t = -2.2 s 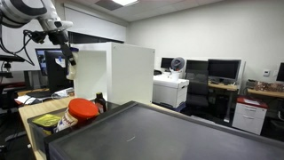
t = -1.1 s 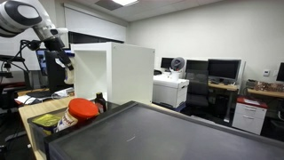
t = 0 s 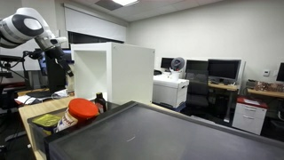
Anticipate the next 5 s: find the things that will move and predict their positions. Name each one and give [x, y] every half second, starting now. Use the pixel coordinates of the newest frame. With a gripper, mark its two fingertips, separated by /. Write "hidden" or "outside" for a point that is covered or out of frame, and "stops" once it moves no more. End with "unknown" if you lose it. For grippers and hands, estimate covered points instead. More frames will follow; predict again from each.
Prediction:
mayonnaise bottle with blue cap: [70, 76] [72, 77] [74, 77] [76, 76] [78, 77] [79, 78] [80, 79] [81, 80] [81, 82] stops
gripper: [72, 77]/[70, 75] [74, 77]/[72, 76] [77, 78]/[75, 77] [79, 78]/[76, 77] [80, 79]/[77, 79] [82, 79]/[78, 79] [83, 79]/[80, 79] [83, 81]/[79, 80] [83, 83]/[80, 82] [85, 84]/[81, 84] [86, 84]/[82, 83]

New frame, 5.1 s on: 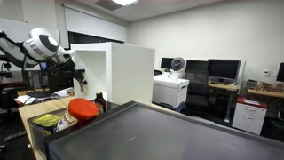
mayonnaise bottle with blue cap: [83, 83] [83, 83] [84, 84] [84, 84] [84, 85] [84, 86] [85, 87] [87, 88] stops
gripper: [86, 84]/[82, 83] [87, 84]/[83, 83] [87, 86]/[83, 84] [87, 87]/[83, 85] [88, 87]/[84, 86] [87, 88]/[83, 87] [88, 89]/[84, 88] [90, 89]/[86, 88] stops

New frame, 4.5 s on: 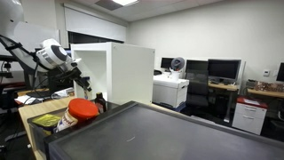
gripper: [91, 91]/[87, 90] [91, 91]/[87, 89] [93, 89]/[88, 88] [94, 89]/[89, 88] [93, 88]/[89, 87] [90, 89]/[86, 87] [88, 89]/[84, 87] [85, 89]/[80, 88] [79, 88]/[74, 86] [72, 80]/[67, 78] [65, 72]/[61, 72]

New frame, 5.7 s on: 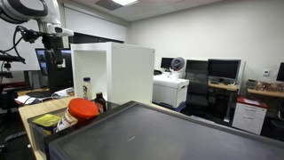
gripper: [60, 73]/[58, 72] [58, 72]/[56, 71] [58, 72]/[56, 71] [56, 72]/[56, 71] [56, 75]/[56, 73] [57, 78]/[57, 75] [61, 80]/[61, 77] [67, 80]/[64, 78] [72, 80]/[67, 78] [69, 79]/[66, 76] [67, 74]/[63, 73]

